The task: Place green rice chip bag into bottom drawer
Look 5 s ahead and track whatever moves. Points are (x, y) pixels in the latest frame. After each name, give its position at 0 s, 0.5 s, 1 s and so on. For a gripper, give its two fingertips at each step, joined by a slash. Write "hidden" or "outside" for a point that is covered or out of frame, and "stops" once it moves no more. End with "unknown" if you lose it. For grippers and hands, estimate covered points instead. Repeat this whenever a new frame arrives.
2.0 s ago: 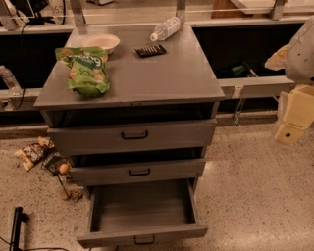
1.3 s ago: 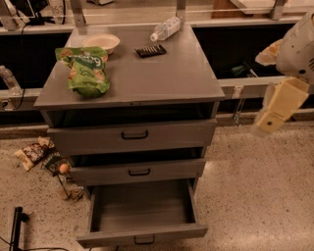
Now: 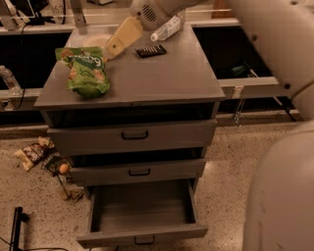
green rice chip bag: (85, 70) (85, 70) (85, 70) (85, 70) (85, 70) (85, 70) (85, 70) (85, 73) (86, 81) (86, 88) (84, 93)
robot gripper: (105, 57)/(131, 15) (99, 66)/(121, 25) (85, 69)/(106, 29) (69, 72)/(86, 40) (63, 73)/(85, 41) (59, 74)/(82, 42) (59, 76)/(82, 42) (66, 80)/(83, 52) (77, 89)/(87, 73) (85, 98)/(89, 90) (84, 105)/(88, 97)

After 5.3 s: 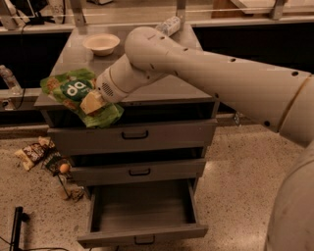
green rice chip bag: (82, 97) (89, 129) (93, 146) (98, 162) (104, 174) (110, 183) (119, 196) (118, 194) (129, 187) (138, 198) (143, 205)
robot gripper: (83, 110)/(87, 102) (89, 139)/(93, 131) (93, 155)/(97, 148) (99, 171)/(103, 164) (105, 184)/(108, 176) (112, 193)/(114, 186) (122, 206)/(124, 198) (123, 203)/(125, 193) (134, 197)/(135, 185) (143, 204)/(144, 193) (147, 212)/(148, 200)

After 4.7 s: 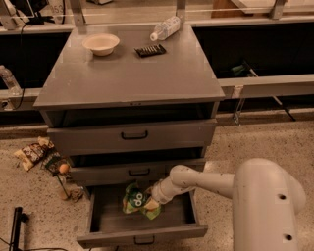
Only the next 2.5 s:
green rice chip bag: (141, 201) (143, 205) (144, 207) (146, 211) stops
robot gripper: (146, 207)/(147, 196) (147, 213)/(148, 200) (148, 215)/(149, 201) (147, 224)/(151, 194) (149, 227)/(158, 186) (156, 225)/(162, 195)

